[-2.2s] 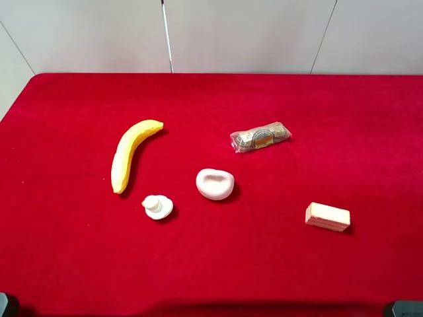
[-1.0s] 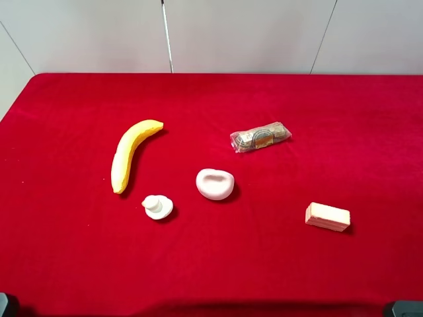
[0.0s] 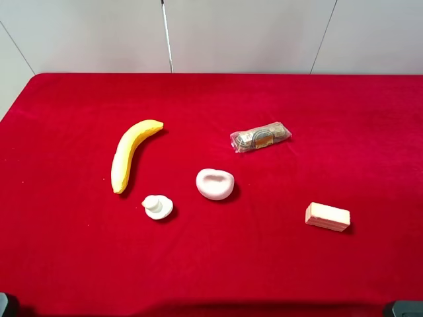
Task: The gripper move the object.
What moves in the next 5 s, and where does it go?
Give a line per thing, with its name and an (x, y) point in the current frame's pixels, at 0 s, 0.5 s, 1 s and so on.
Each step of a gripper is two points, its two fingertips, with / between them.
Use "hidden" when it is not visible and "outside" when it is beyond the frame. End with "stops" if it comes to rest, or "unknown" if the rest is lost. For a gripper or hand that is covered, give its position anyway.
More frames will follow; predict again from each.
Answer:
black robot gripper: outside outside outside outside outside outside (365, 217)/(401, 174) (351, 221)/(380, 184) (336, 227)/(358, 195) (325, 230)/(343, 202) (320, 232)/(336, 205)

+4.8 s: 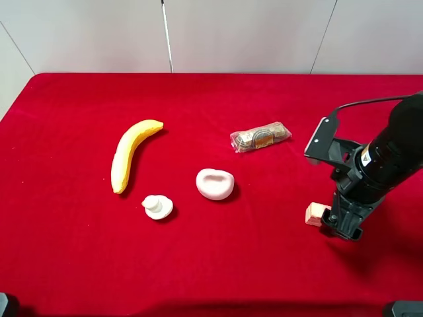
pink and cream wafer block: (328, 217) (328, 217) (328, 217) (328, 217) (329, 216) (330, 214) (330, 214) (329, 207) (325, 193) (304, 162) (278, 126)
black robot gripper: (321, 231)/(338, 203) (319, 234)/(334, 207) (319, 236)/(334, 208) (319, 237)/(333, 210) (326, 236)/(333, 215) (326, 236)/(334, 218) (326, 236)/(334, 218) (324, 228)/(332, 211) (319, 212)/(327, 196) (297, 180)/(306, 165) (270, 143)/(279, 129)

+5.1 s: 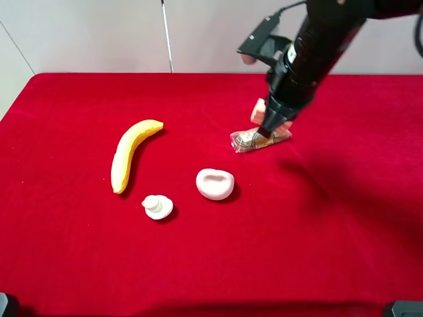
pink and cream wafer block: (272, 117) (244, 96) (213, 84) (205, 94) (198, 104) (199, 109) (199, 114) stops
black robot gripper: (263, 135)/(272, 121) (232, 111)/(241, 98) (202, 98)/(211, 87) (197, 108)/(204, 96) (194, 117)/(199, 105) (194, 123)/(199, 110) (194, 127)/(200, 115) (195, 131)/(201, 114) (196, 136)/(203, 113) (197, 134)/(204, 109) (202, 119)/(209, 97)

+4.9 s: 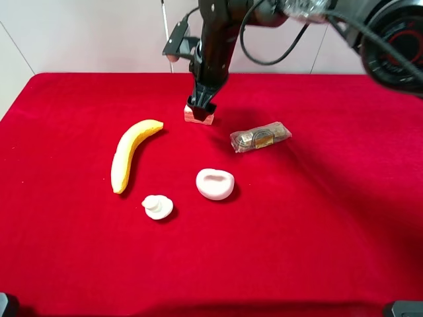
black robot gripper: (200, 120)/(206, 98) (216, 113)/(221, 90) (228, 118)/(235, 90) (267, 150)/(277, 112) (312, 190)/(321, 125) (352, 237)/(367, 165) (369, 263)/(391, 188) (381, 254)/(415, 182) (411, 211)/(422, 154) outside outside

